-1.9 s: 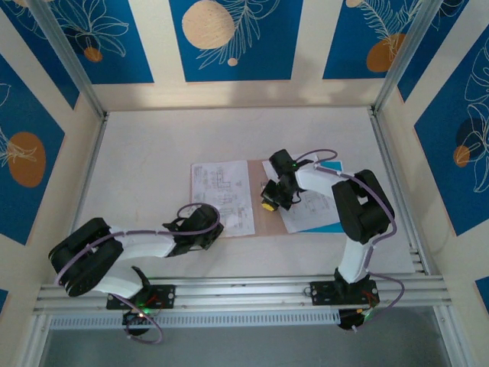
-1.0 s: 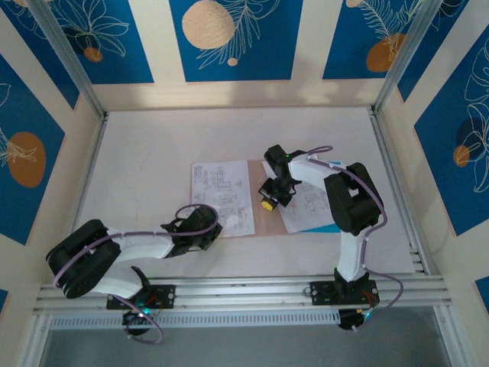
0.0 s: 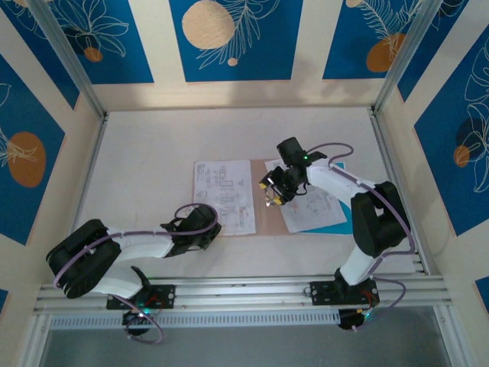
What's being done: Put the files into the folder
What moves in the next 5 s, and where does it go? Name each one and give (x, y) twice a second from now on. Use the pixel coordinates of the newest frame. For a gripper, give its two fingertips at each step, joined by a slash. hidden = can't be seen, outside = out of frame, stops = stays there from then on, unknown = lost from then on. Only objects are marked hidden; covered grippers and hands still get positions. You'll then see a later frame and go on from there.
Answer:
pink folder with metal clip: (268, 197) (268, 197) (267, 198) (265, 199) (264, 200) (265, 198) (262, 198) (259, 198) stops
blue notebook: (318, 197) (317, 197) (317, 198) (315, 202) (315, 203) (309, 202) (304, 200) (300, 199) stops
robot's left gripper: (217, 228)/(217, 228) (217, 228)/(217, 228) (215, 229)/(215, 229) (214, 227)/(214, 227) (221, 219)/(227, 213) (248, 223)/(253, 220) (250, 222)/(254, 220) (247, 222)/(251, 220) (243, 223)/(249, 220) (261, 222)/(270, 219) (262, 230)/(270, 229)
robot's right gripper: (263, 188)/(274, 199) (256, 185)/(264, 196) (256, 162)/(261, 172) (276, 161)/(282, 168) (332, 193)/(333, 195) (332, 196)/(333, 197) (321, 190)/(321, 191) (327, 178)/(328, 180) (325, 192)/(326, 193) (327, 188)/(330, 191) (309, 189)/(314, 193)

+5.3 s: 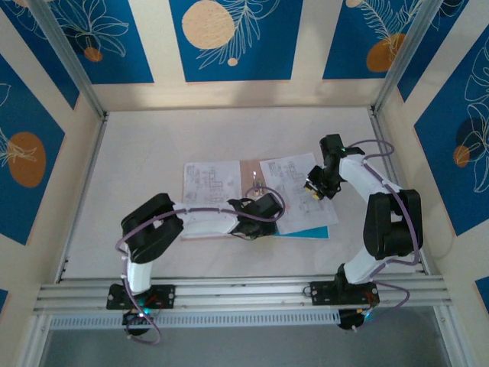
blue notebook: (297, 200) (298, 199) (297, 200) (295, 197) (292, 194) (292, 194) (291, 195) stops
robot's right gripper: (309, 191)/(314, 195) (309, 192)/(314, 196) (309, 190)/(314, 194) (307, 190)/(312, 194) (306, 190)/(311, 193) (305, 190)/(310, 193) (302, 190)/(308, 194) (297, 197)/(301, 200) (295, 208)/(299, 212) (296, 216)/(299, 219) (293, 213)/(295, 216)

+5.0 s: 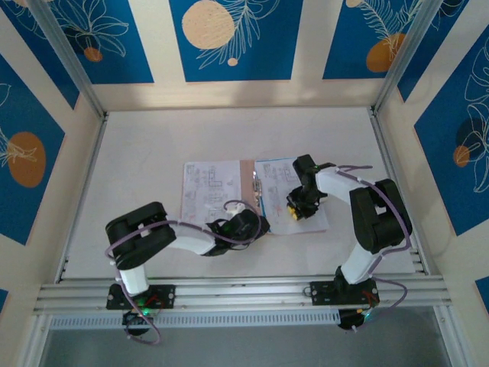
pink folder with metal clip: (254, 197) (254, 197) (254, 197) (254, 197) (254, 197) (255, 196) (257, 195) (258, 195) (259, 194) (261, 192) (262, 191)
white sheet with printed drawings: (289, 196) (288, 195) (287, 195) (287, 195) (287, 195) (289, 194) (291, 193) (292, 193) (293, 191) (295, 188) (296, 187)
robot's left gripper: (263, 226)/(267, 224) (252, 225)/(259, 221) (236, 225)/(243, 222) (234, 225)/(241, 221) (221, 224)/(224, 222) (220, 226)/(221, 225) (222, 225)/(223, 224) (221, 224)/(222, 224) (222, 224)/(223, 224) (231, 226)/(232, 225) (232, 225)/(233, 225)
robot's right gripper: (293, 213)/(295, 216) (291, 212)/(293, 215) (288, 212)/(291, 215) (287, 200)/(291, 205) (270, 179)/(272, 180) (260, 167)/(262, 168) (255, 168)/(257, 168) (256, 172)/(257, 173) (262, 186)/(265, 188) (272, 190)/(277, 196) (264, 186)/(268, 193)

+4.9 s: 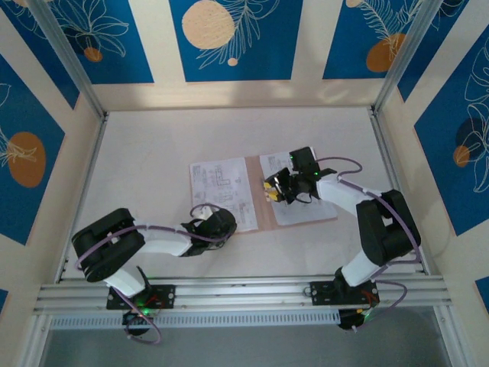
robot's right gripper: (265, 186)/(269, 193) (263, 186)/(266, 191) (264, 185)/(266, 190) (265, 183)/(267, 188) (265, 187)/(267, 190) (266, 187)/(267, 190) (269, 194)/(269, 195) (270, 199)/(270, 199) stops

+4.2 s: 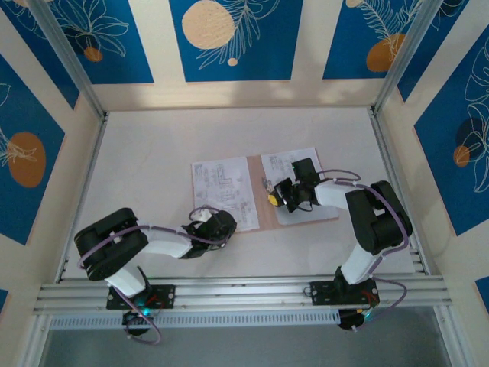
robot's left gripper: (233, 224)/(233, 224) (233, 224)/(233, 224) (233, 224)/(233, 224) (233, 224)/(233, 224) (233, 224)/(233, 224) (234, 224)/(236, 222) (225, 219)/(230, 215) (216, 220)/(224, 214) (194, 225)/(204, 219) (193, 236)/(204, 230) (198, 228)/(208, 222)
robot's right gripper: (272, 199)/(272, 200) (273, 200)/(273, 200) (273, 201)/(273, 201) (272, 202)/(272, 203) (271, 202)/(272, 202) (271, 202)/(271, 202) (271, 201)/(271, 202) (268, 199)/(272, 203) (271, 200)/(272, 201) (270, 215)/(271, 215) (268, 217)/(269, 217)

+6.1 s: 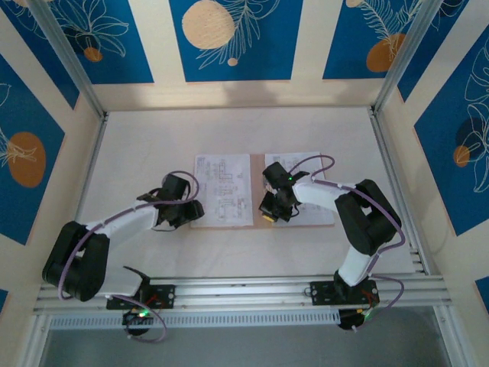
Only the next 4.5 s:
pink folder with metal clip: (264, 190) (264, 190) (264, 190) (264, 190) (264, 190) (264, 190) (265, 188) (260, 188) (248, 190) (236, 191)
white sheet with printed drawings: (298, 189) (298, 189) (298, 189) (298, 189) (298, 189) (299, 190) (300, 190) (293, 192) (278, 194) (263, 197)
robot's left gripper: (188, 218)/(199, 213) (188, 220)/(201, 216) (191, 221)/(203, 217) (190, 220)/(203, 217) (191, 221)/(206, 219) (192, 215)/(206, 213) (199, 208)/(210, 206) (205, 206)/(206, 206) (195, 207)/(195, 207) (177, 207)/(177, 207)
robot's right gripper: (267, 217)/(268, 218) (267, 218)/(268, 218) (267, 218)/(268, 218) (267, 218)/(268, 218) (267, 218)/(268, 218) (267, 218)/(268, 218) (267, 218)/(268, 218) (266, 217)/(266, 217) (261, 199)/(268, 203) (293, 212)/(294, 213)

